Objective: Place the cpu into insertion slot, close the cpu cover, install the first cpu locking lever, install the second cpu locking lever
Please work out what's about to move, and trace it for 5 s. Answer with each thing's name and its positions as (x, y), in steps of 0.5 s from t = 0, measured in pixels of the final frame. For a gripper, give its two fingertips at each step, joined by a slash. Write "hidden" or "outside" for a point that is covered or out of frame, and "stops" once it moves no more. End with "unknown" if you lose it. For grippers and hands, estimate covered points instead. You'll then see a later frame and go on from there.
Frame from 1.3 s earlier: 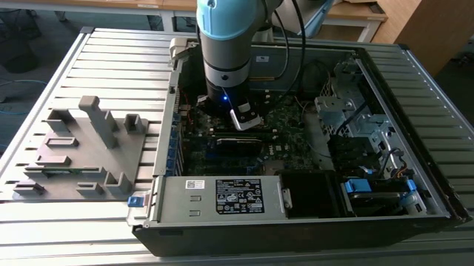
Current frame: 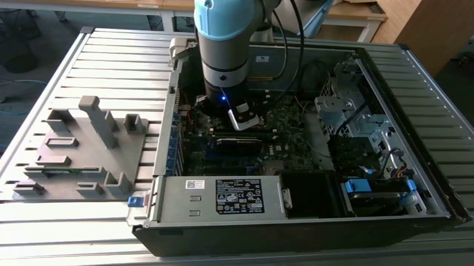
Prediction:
metal cpu socket cover: hidden hidden hidden (228, 113) (232, 112) (239, 114) (244, 115) stops
gripper: (228, 125)/(228, 125) (228, 123)/(228, 123) (228, 121)/(228, 121) (229, 121)/(228, 121) (232, 121)/(232, 121) (238, 121)/(238, 121) (243, 121)/(242, 121) (244, 119)/(244, 119) stops

